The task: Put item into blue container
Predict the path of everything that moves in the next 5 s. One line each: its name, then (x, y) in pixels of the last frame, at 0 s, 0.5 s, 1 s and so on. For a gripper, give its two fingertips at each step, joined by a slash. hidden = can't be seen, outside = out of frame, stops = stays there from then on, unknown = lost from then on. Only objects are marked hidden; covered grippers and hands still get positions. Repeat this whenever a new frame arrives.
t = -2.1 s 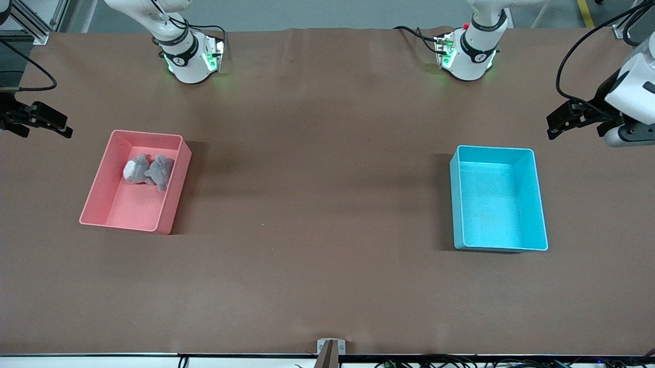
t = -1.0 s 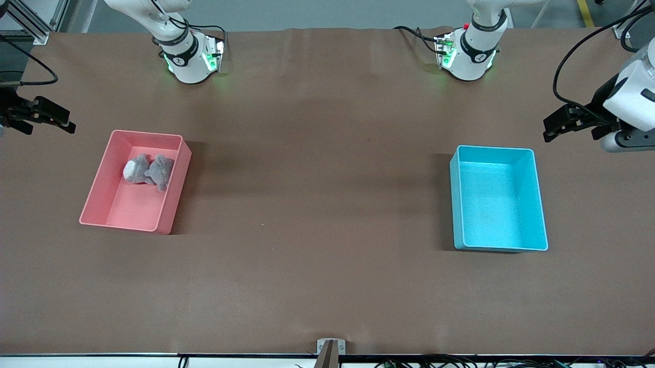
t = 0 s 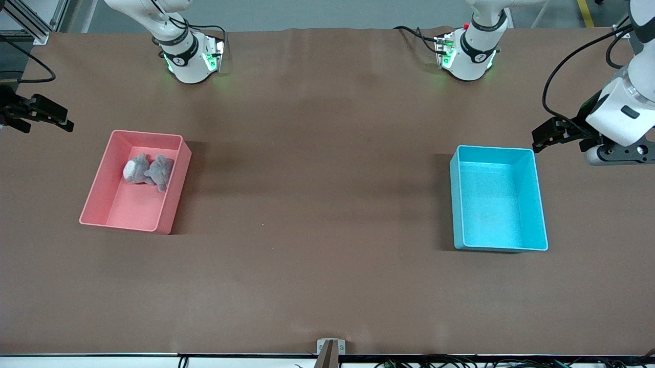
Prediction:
light grey plush toy: (138, 171) (138, 171) (138, 171) (138, 171) (138, 171) (139, 171) (139, 171) (114, 170) (174, 177) (262, 189) (307, 199)
robot's left gripper: (536, 150)/(579, 148) (534, 151)/(577, 150) (534, 151)/(577, 150) (534, 151)/(577, 150) (534, 151)/(576, 150) (533, 151)/(576, 150) (532, 151)/(575, 150) (494, 161)/(534, 160) (431, 179)/(466, 175) (403, 186)/(435, 177) (382, 196)/(412, 187)
robot's right gripper: (32, 129)/(71, 128) (42, 157)/(76, 160) (89, 173)/(117, 176) (113, 168)/(138, 172) (121, 167)/(145, 172) (129, 167)/(146, 171) (133, 168)/(140, 170) (103, 168)/(110, 170) (169, 171)/(175, 175) (262, 182)/(267, 187) (309, 193)/(313, 198)

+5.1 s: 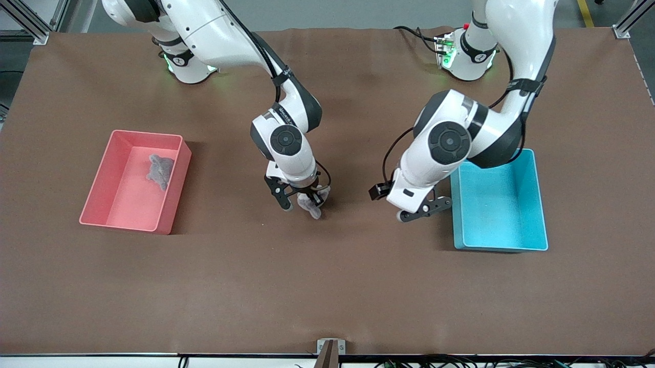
light grey plush toy: (312, 200) (312, 203) (312, 203) (311, 203) (310, 204) (317, 207) (360, 212) (406, 215) (484, 208) (510, 214) (513, 232)
darker grey plush toy: (160, 172) (160, 172) hidden hidden (160, 172) (160, 172) (160, 172) (160, 172) (160, 172) (154, 174) (143, 176)
robot's left gripper: (377, 196)/(407, 187) (355, 200)/(380, 187) (329, 208)/(348, 190) (312, 209)/(328, 189) (308, 213)/(321, 193) (307, 210)/(314, 200) (328, 215)/(332, 210) (406, 216)/(411, 212) (491, 209)/(497, 206) (514, 208)/(525, 203) (527, 218)/(559, 204)
robot's right gripper: (311, 194)/(315, 199) (306, 191)/(316, 205) (263, 192)/(284, 213) (184, 191)/(211, 205) (131, 181)/(155, 191) (135, 171)/(157, 179) (142, 164)/(164, 172) (147, 162)/(168, 170) (156, 165)/(167, 168) (155, 168)/(159, 170) (135, 170)/(140, 172)

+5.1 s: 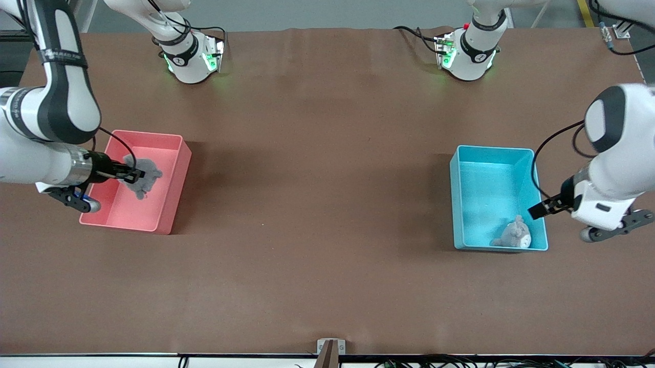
light grey plush toy: (514, 235) (509, 231) (504, 227) (501, 224) stops
darker grey plush toy: (141, 177) (202, 184) (262, 192) (302, 198) (306, 202) (304, 202) (304, 202) (304, 203) (303, 205) (325, 223) (397, 238)
robot's left gripper: (534, 215)/(568, 203) (521, 201)/(560, 194) (461, 197)/(498, 190) (430, 202)/(464, 195) (408, 206)/(439, 196) (370, 219)/(394, 202) (314, 212)/(330, 192) (304, 210)/(315, 188) (301, 211)/(307, 195) (312, 222)/(314, 217) (402, 248)/(404, 244)
robot's right gripper: (138, 171)/(143, 173) (207, 176)/(212, 179) (278, 185)/(282, 189) (307, 192)/(310, 196) (303, 193)/(311, 205) (254, 192)/(274, 213) (160, 196)/(188, 208) (106, 189)/(135, 196) (81, 184)/(113, 190) (55, 181)/(89, 186) (48, 181)/(83, 185)

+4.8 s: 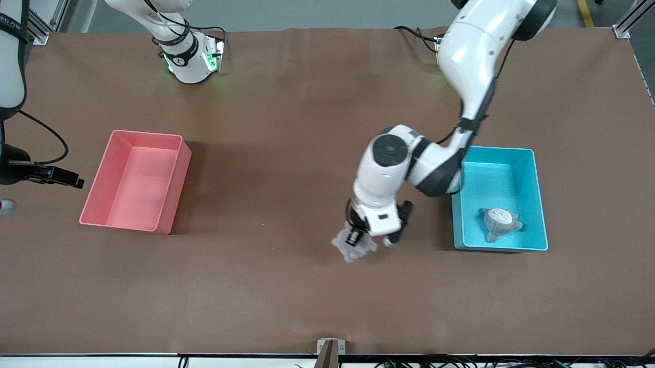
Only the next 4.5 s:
darker grey plush toy: (354, 242) (452, 233) (507, 215) (496, 213) (472, 208) stops
robot's left gripper: (354, 244)/(357, 238) (452, 235)/(456, 231) (513, 209)/(517, 207) (508, 214)/(528, 203) (548, 200)/(586, 188) (567, 170)/(612, 162) (579, 135)/(625, 131) (583, 126)/(628, 122) (577, 127)/(621, 124) (569, 126)/(614, 124)
robot's right gripper: (46, 180)/(81, 184) (57, 180)/(92, 183) (65, 176)/(99, 178) (59, 159)/(94, 162) (46, 137)/(83, 139) (40, 134)/(79, 136) (37, 135)/(77, 135) (34, 128)/(74, 128) stops

